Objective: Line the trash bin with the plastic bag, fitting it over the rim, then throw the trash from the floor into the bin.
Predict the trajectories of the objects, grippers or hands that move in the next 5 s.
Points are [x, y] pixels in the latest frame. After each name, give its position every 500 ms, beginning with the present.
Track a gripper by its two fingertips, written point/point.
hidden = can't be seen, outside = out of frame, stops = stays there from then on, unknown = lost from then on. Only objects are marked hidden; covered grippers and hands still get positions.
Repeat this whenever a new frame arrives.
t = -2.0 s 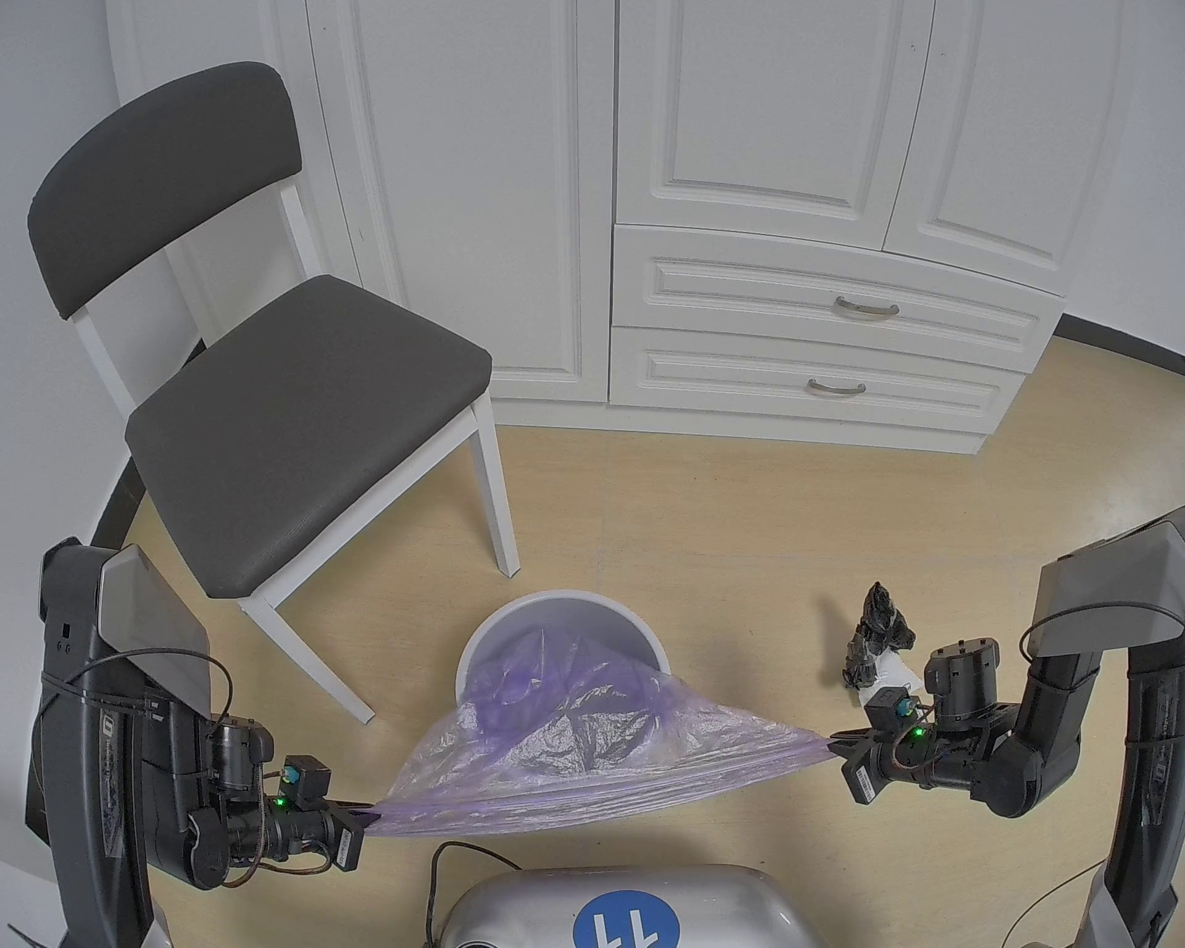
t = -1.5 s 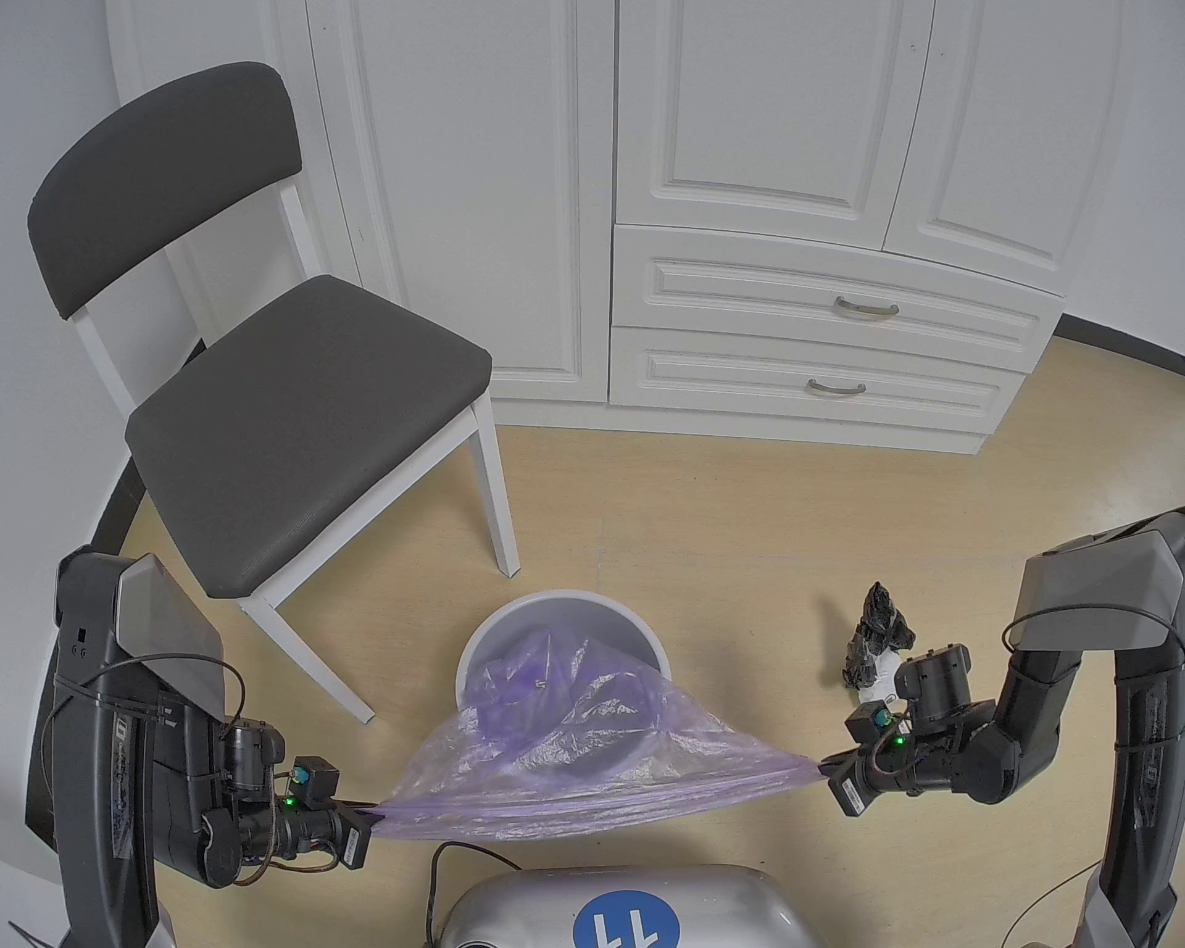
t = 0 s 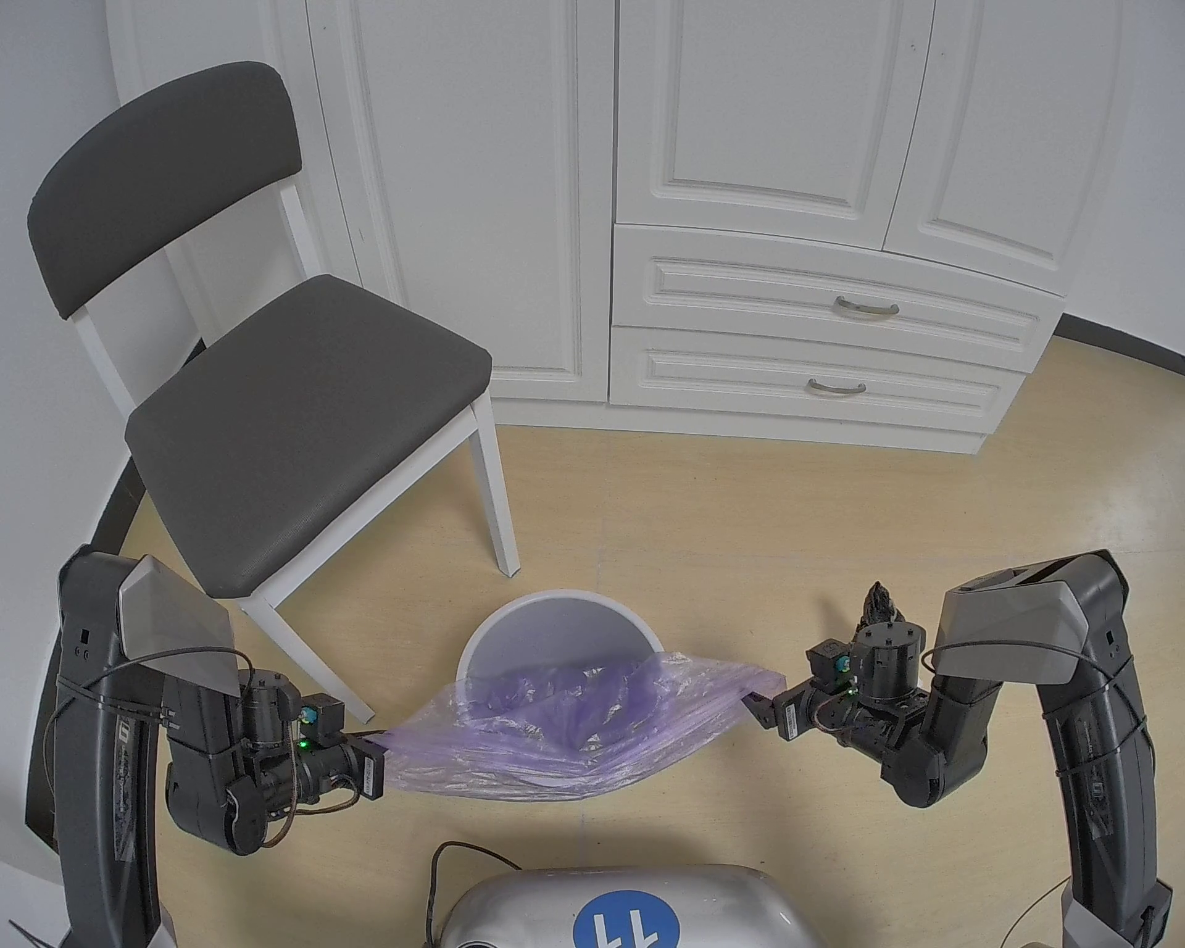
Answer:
purple plastic bag: [574, 726] [574, 726] [576, 726] [574, 727] [573, 729] [571, 729] [569, 729] [566, 727] [556, 705] [551, 690] [550, 684]
robot's left gripper: [387, 739]/[391, 740] [385, 739]/[389, 741] [383, 743]/[394, 748] [356, 743]/[422, 782] [348, 739]/[414, 784] [342, 735]/[408, 779] [331, 731]/[398, 773] [329, 723]/[396, 766] [328, 719]/[395, 762] stops
robot's right gripper: [745, 691]/[808, 656] [781, 688]/[821, 637] [784, 638]/[841, 600] [648, 688]/[718, 618] [579, 773]/[624, 678] [570, 808]/[604, 717] [577, 786]/[604, 717] [580, 705]/[582, 700] [534, 595]/[537, 591] [523, 558]/[528, 556] [486, 551]/[507, 541]

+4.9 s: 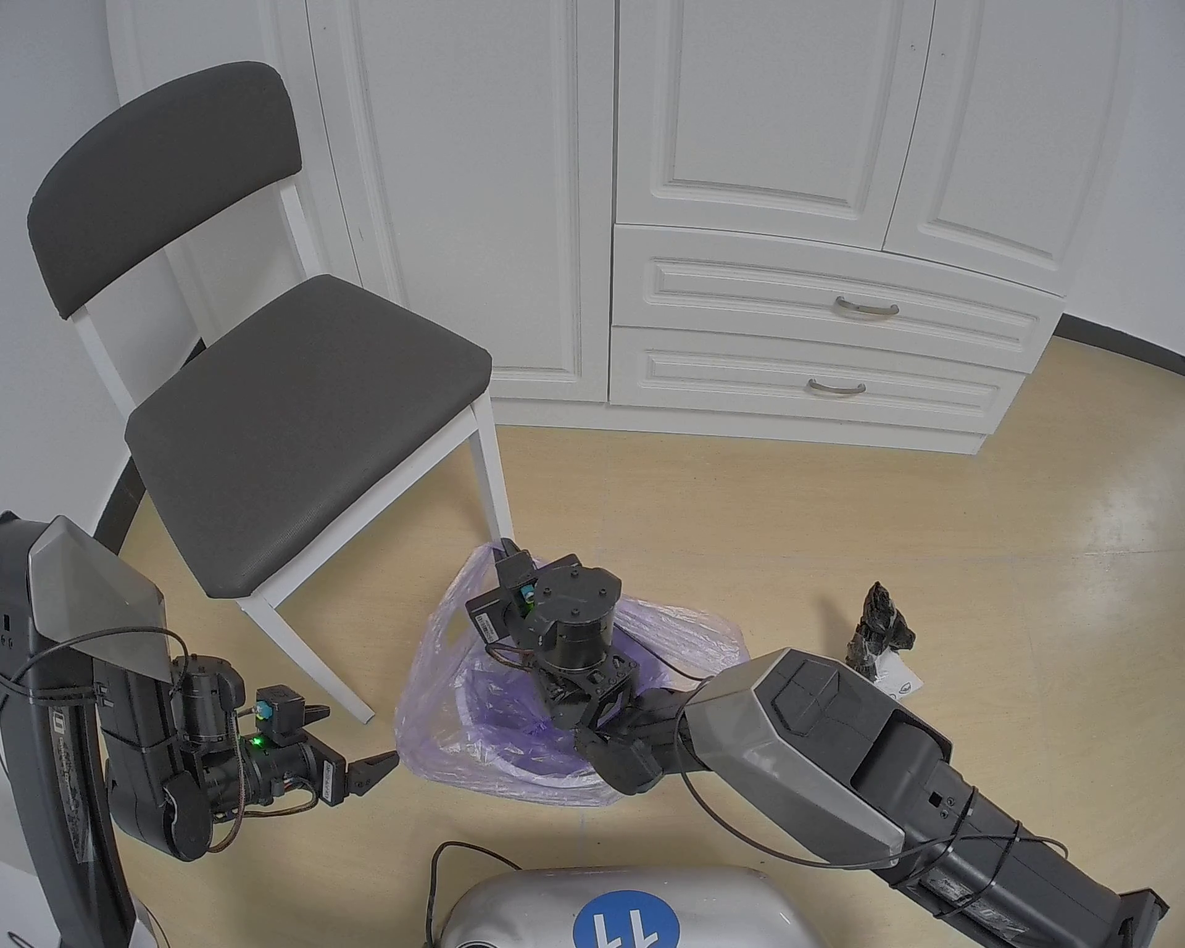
robot's left gripper: [326, 715]/[394, 757] [325, 714]/[393, 757] [331, 720]/[400, 765] [375, 691]/[456, 715] [368, 690]/[449, 693] [342, 663]/[418, 656] [332, 652]/[407, 641] [333, 635]/[405, 615] [342, 634]/[416, 614] stops
robot's right gripper: [499, 546]/[505, 543] [455, 562]/[541, 519] [524, 665]/[606, 608] [620, 687]/[717, 663] [645, 677]/[738, 672] [658, 653]/[744, 658] [650, 600]/[731, 617] [638, 609]/[728, 609] [661, 711]/[740, 653] [657, 669]/[738, 631] [662, 591]/[747, 573]

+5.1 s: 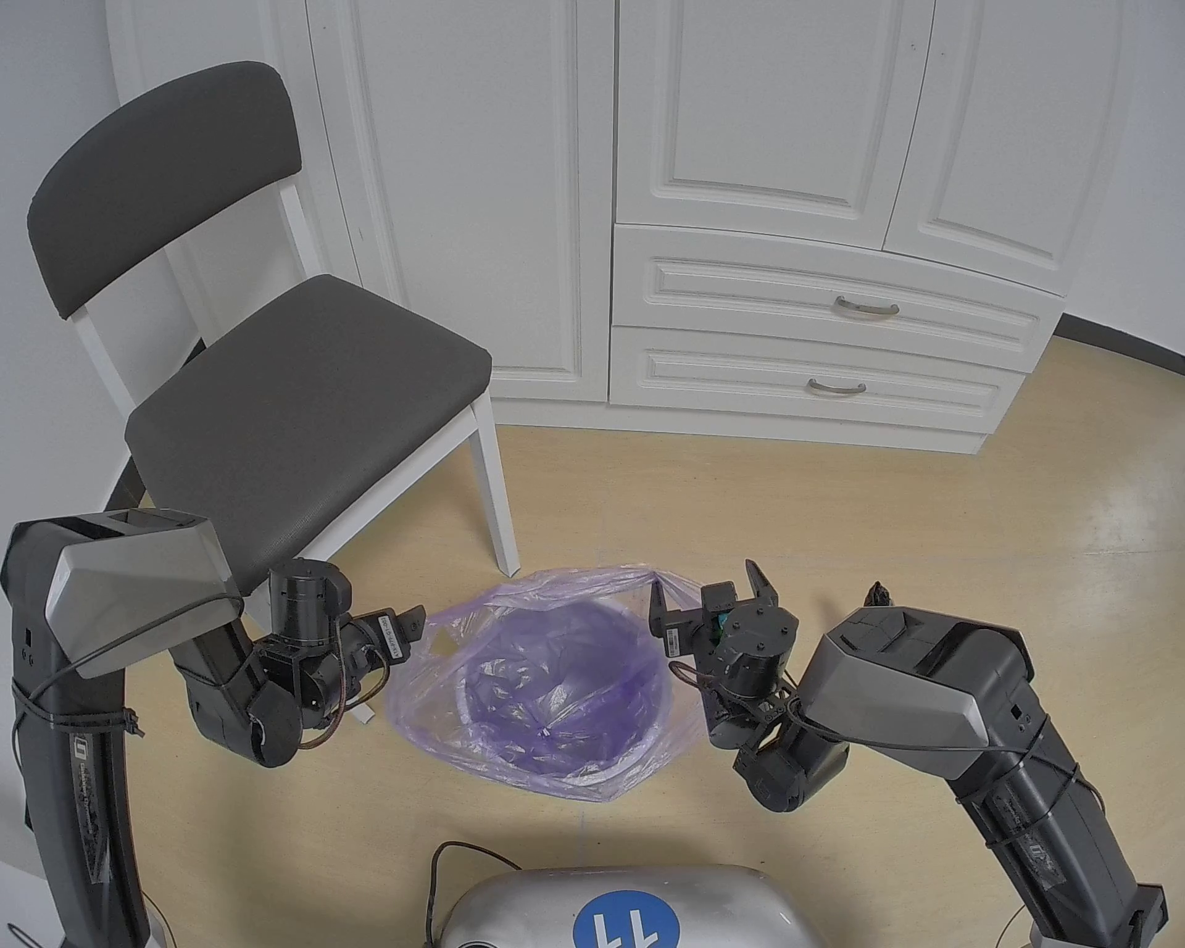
robot's left gripper: [344, 630]/[418, 611] [363, 651]/[444, 647] [380, 664]/[463, 673] [360, 651]/[436, 653] [353, 614]/[424, 604] [356, 608]/[425, 592] [356, 609]/[423, 593] [346, 655]/[415, 649] [341, 663]/[412, 663] [356, 660]/[432, 666] [375, 711]/[441, 756]
robot's right gripper: [662, 580]/[747, 565] [652, 562]/[734, 563] [664, 566]/[744, 569] [681, 610]/[757, 607] [686, 621]/[761, 621] [678, 580]/[749, 597] [673, 597]/[741, 616] [687, 632]/[756, 648] [697, 632]/[769, 647] [701, 628]/[776, 638] [702, 645]/[780, 648]

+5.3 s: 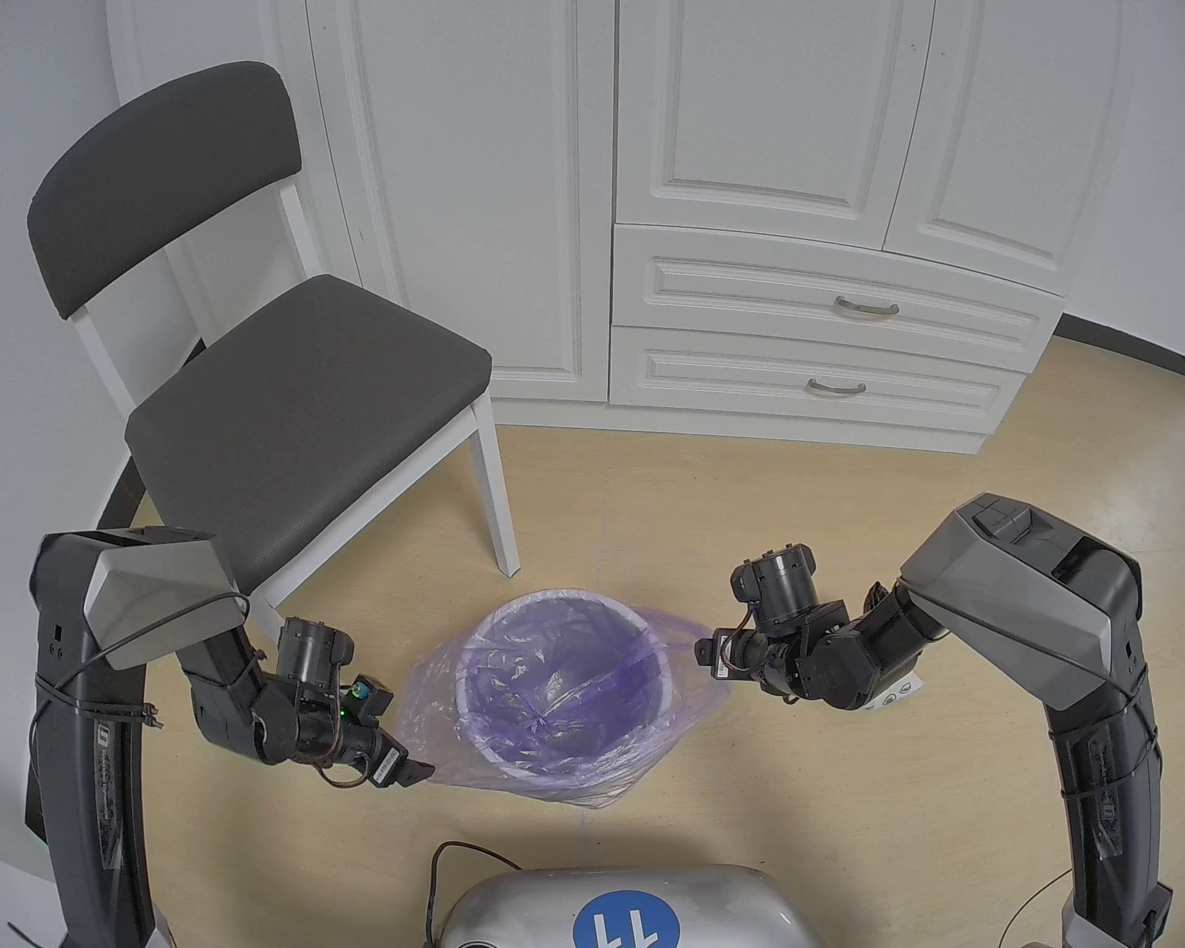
robot's left gripper: [372, 719]/[430, 768] [381, 630]/[436, 674] [382, 617]/[442, 648] [399, 644]/[462, 676] [376, 657]/[444, 687] [351, 659]/[424, 685] [338, 665]/[412, 692] [334, 667]/[408, 693] [329, 665]/[403, 691] stops
robot's right gripper: [703, 648]/[782, 650] [707, 664]/[786, 660] [708, 675]/[786, 669] [704, 680]/[783, 674] [665, 655]/[749, 640] [574, 716]/[652, 665] [572, 712]/[638, 657] [561, 765]/[622, 700] [555, 799]/[612, 730] [547, 798]/[604, 728] [558, 790]/[613, 720]

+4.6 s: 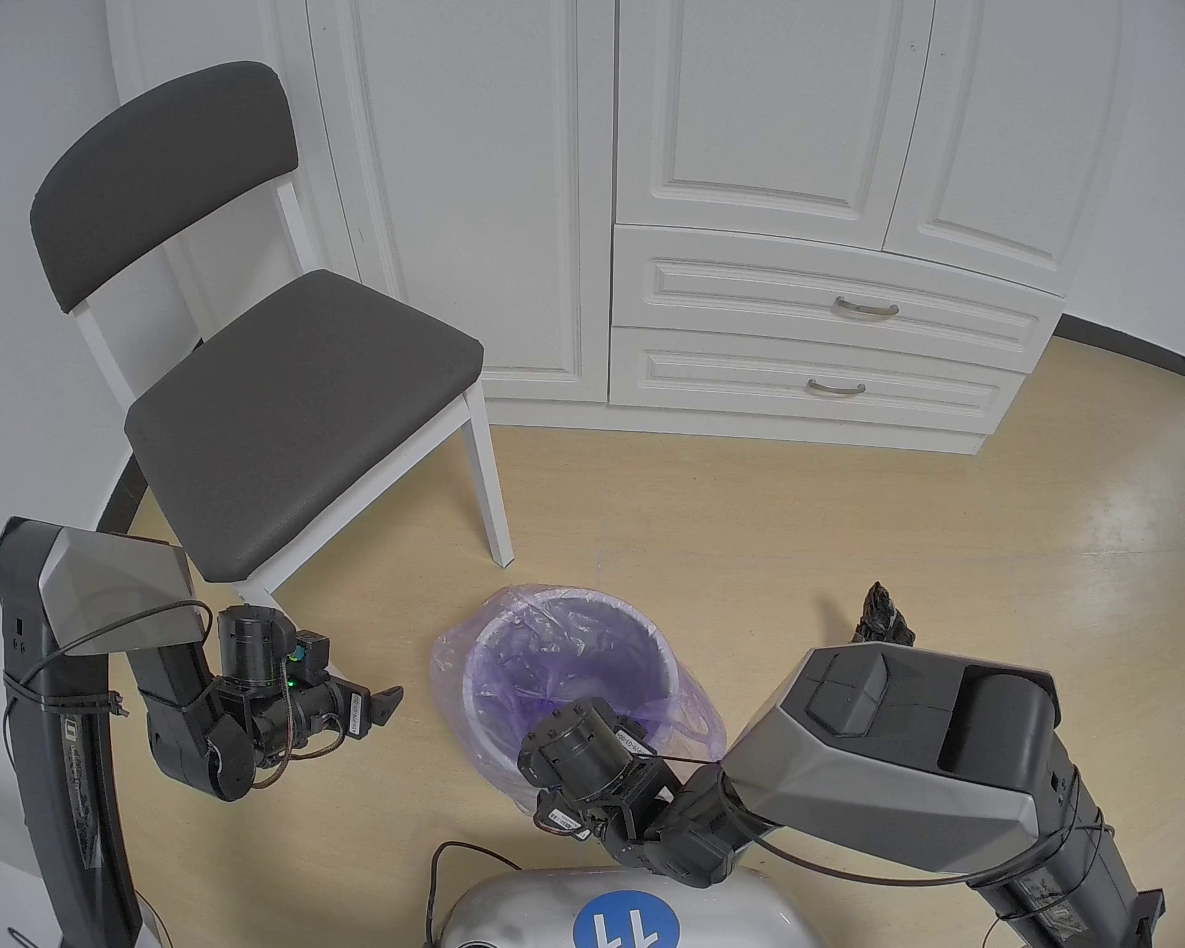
robot's left gripper: [323, 664]/[397, 689] [323, 663]/[396, 688] [322, 665]/[394, 689] [345, 678]/[413, 702] [367, 651]/[433, 672] [367, 647]/[432, 677] [400, 625]/[461, 659] [430, 640]/[493, 664] [410, 648]/[474, 671] [374, 660]/[445, 689] [343, 649]/[426, 688]
robot's right gripper: [548, 792]/[606, 722] [558, 795]/[613, 725] [591, 783]/[644, 714] [620, 775]/[675, 708] [629, 776]/[695, 706] [704, 706]/[785, 652] [761, 656]/[837, 618] [770, 644]/[842, 619] [775, 634]/[848, 608] [806, 605]/[881, 578] [866, 588]/[945, 547]

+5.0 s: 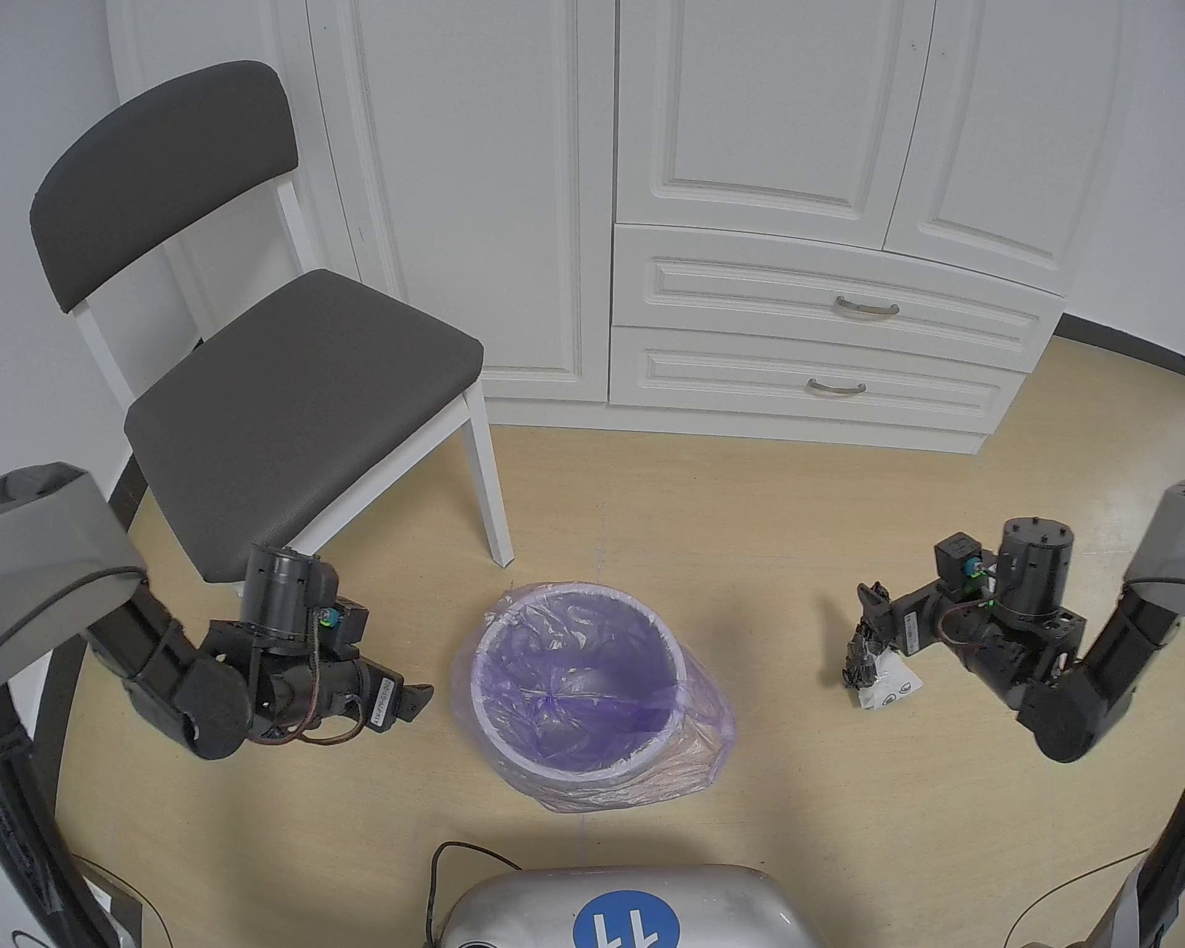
robot's left gripper: [343, 649]/[426, 688] [275, 628]/[375, 677] [176, 580]/[271, 625] [108, 527]/[196, 562] [64, 530]/[149, 552] [82, 526]/[171, 542] [99, 501]/[190, 510] [92, 507]/[182, 516] [96, 493]/[187, 502] [129, 456]/[222, 464] [159, 478]/[256, 493]
robot's right gripper: [866, 588]/[945, 547] [963, 611]/[1044, 570] [1040, 614]/[1119, 574] [1156, 557]/outside [1125, 528]/[1182, 541] [1035, 526]/[1110, 516] [963, 531]/[1034, 527] [938, 615]/[1000, 609] [901, 632]/[960, 627] [884, 629]/[940, 633] [863, 614]/[917, 621]

